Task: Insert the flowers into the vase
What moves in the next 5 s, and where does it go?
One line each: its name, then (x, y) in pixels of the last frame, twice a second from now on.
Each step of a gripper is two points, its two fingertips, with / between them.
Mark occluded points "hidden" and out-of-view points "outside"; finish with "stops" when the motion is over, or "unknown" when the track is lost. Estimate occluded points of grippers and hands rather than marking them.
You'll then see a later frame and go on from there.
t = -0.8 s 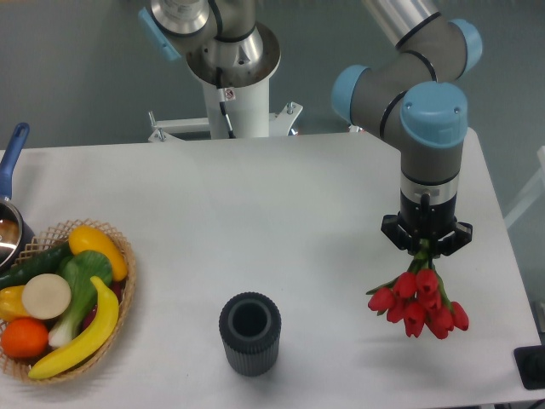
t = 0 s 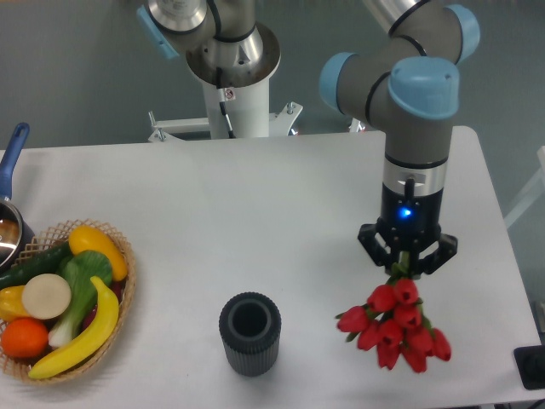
red tulip bouquet: (395, 320) (321, 326) (261, 322) (217, 315) (212, 328) (212, 332) (213, 336) (219, 338) (254, 329) stops
gripper: (407, 282)/(407, 282) (328, 313)/(328, 313) (261, 308)/(261, 308) (232, 316)/(230, 314) (227, 330)/(221, 323) (227, 333)/(218, 324) (229, 341)/(216, 326) (240, 346)/(219, 321) (283, 319)/(242, 277) (334, 284)/(284, 249) (439, 244)/(383, 231)

